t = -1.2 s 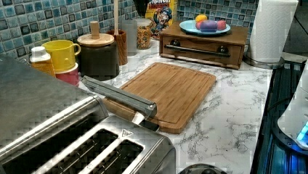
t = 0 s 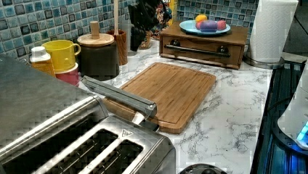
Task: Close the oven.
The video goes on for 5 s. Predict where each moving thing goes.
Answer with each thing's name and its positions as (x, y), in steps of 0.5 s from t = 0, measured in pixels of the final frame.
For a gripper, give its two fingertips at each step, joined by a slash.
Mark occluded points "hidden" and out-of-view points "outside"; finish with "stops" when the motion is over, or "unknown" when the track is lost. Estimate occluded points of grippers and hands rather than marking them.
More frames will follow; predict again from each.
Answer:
glass oven door with gray handle: (109, 103) (109, 103) (109, 103) (109, 103) (109, 103) (109, 103) (108, 102) (105, 97) (101, 93) (96, 90) (87, 89)
black robot gripper: (135, 51)/(132, 49) (139, 71)/(136, 69) (143, 90)/(140, 88) (135, 102)/(131, 100) (130, 102)/(127, 100) (129, 103)/(125, 101) (128, 103)/(124, 101) (122, 96)/(118, 93) (115, 89)/(111, 87) (106, 84)/(102, 82) (93, 83)/(89, 81)

